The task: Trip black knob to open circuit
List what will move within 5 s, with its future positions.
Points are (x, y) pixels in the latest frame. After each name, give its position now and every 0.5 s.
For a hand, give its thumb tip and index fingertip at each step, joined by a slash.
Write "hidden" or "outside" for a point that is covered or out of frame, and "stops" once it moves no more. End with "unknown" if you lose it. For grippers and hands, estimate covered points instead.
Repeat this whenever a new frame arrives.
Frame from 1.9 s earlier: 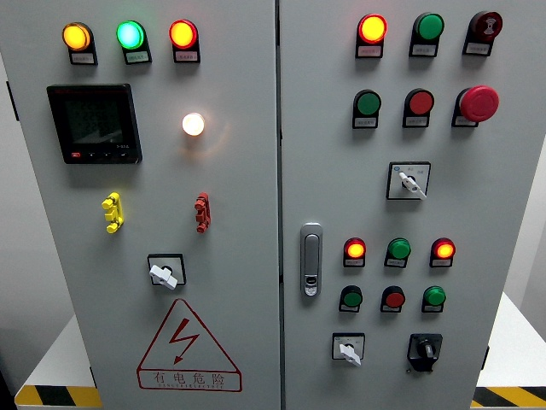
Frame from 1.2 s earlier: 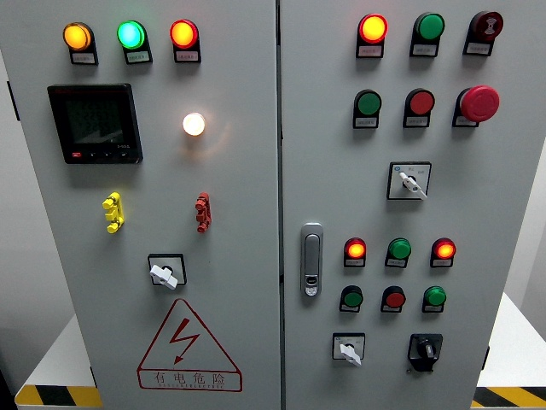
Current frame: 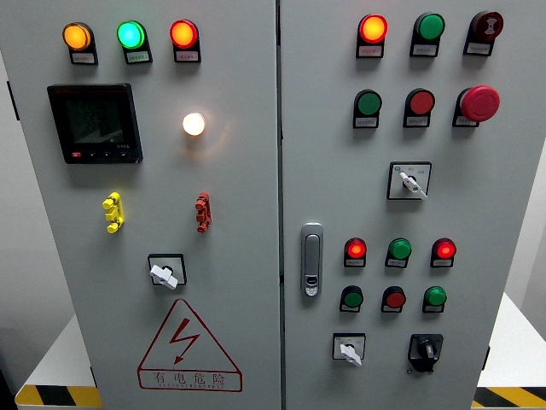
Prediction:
right robot hand: outside outside outside outside outside outside (457, 408)/(461, 375) (447, 407)/(453, 367) (440, 404)/(447, 365) (432, 402)/(438, 364) (426, 401)/(433, 363)

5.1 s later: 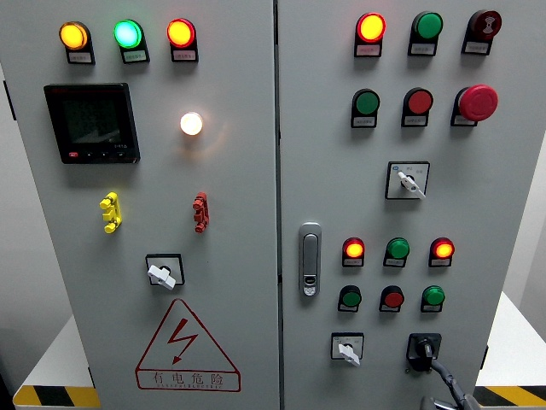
black rotary knob: (424, 353) (422, 353) (420, 352) (417, 352) (414, 351) (411, 351) (410, 350) (414, 351) (421, 352) stops
right robot hand: (425, 401)/(433, 363) (421, 402)/(430, 364) (419, 402)/(427, 364) (416, 401)/(424, 363) (412, 402)/(420, 363) (409, 403)/(416, 363) (407, 403)/(412, 365) (409, 403)/(413, 366) (423, 402)/(427, 366) (435, 404)/(437, 366) (446, 408)/(449, 372)

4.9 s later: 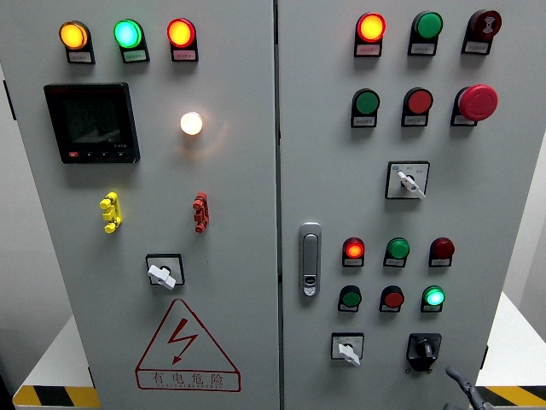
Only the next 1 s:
right robot hand: (446, 408)/(449, 371) (448, 408)/(450, 380) (445, 408)/(448, 389)

